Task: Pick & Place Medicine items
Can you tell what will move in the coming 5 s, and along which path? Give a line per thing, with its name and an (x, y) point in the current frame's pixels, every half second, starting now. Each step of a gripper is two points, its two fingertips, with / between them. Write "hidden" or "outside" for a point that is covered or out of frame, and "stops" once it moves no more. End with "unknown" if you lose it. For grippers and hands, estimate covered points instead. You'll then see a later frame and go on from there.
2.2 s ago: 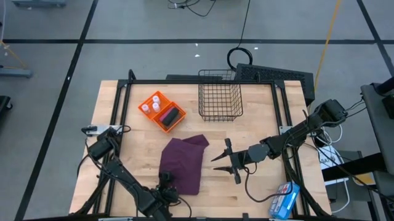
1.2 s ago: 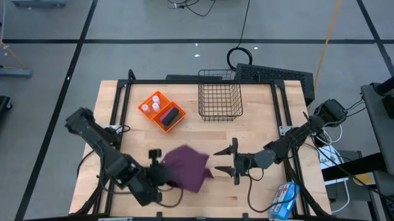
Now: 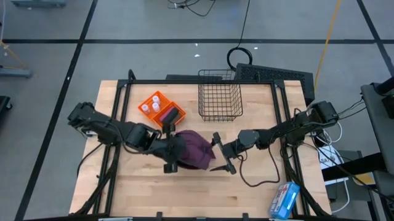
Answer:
purple cloth: (193, 150) (198, 138) (199, 142) (201, 137) (204, 119) (213, 95) (218, 94) stops
robot's left gripper: (183, 148)/(184, 150) (193, 136)/(194, 138) (193, 150)/(193, 152) (192, 151)/(192, 160) (161, 123)/(157, 138) (160, 111)/(159, 125) (160, 103)/(161, 117) (160, 98)/(162, 111) (160, 97)/(162, 110) (160, 97)/(162, 110) (143, 93)/(146, 106)
robot's right gripper: (209, 170)/(202, 153) (203, 156)/(202, 138) (202, 151)/(203, 134) (204, 158)/(204, 156) (207, 125)/(207, 124) (220, 78)/(221, 77) (218, 86)/(219, 85) (219, 90)/(223, 82) (224, 83)/(231, 74) (225, 83)/(233, 74) (252, 81)/(260, 71)

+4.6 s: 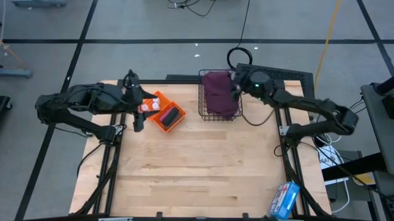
robot's left gripper: (159, 97)/(161, 110) (142, 95)/(145, 106) (147, 107)/(150, 116) (152, 114)/(154, 123) stops
robot's right gripper: (227, 81)/(235, 72) (259, 83)/(268, 74) (276, 95)/(283, 86) (259, 114)/(261, 103) (252, 116)/(252, 105) (246, 123)/(247, 112) stops

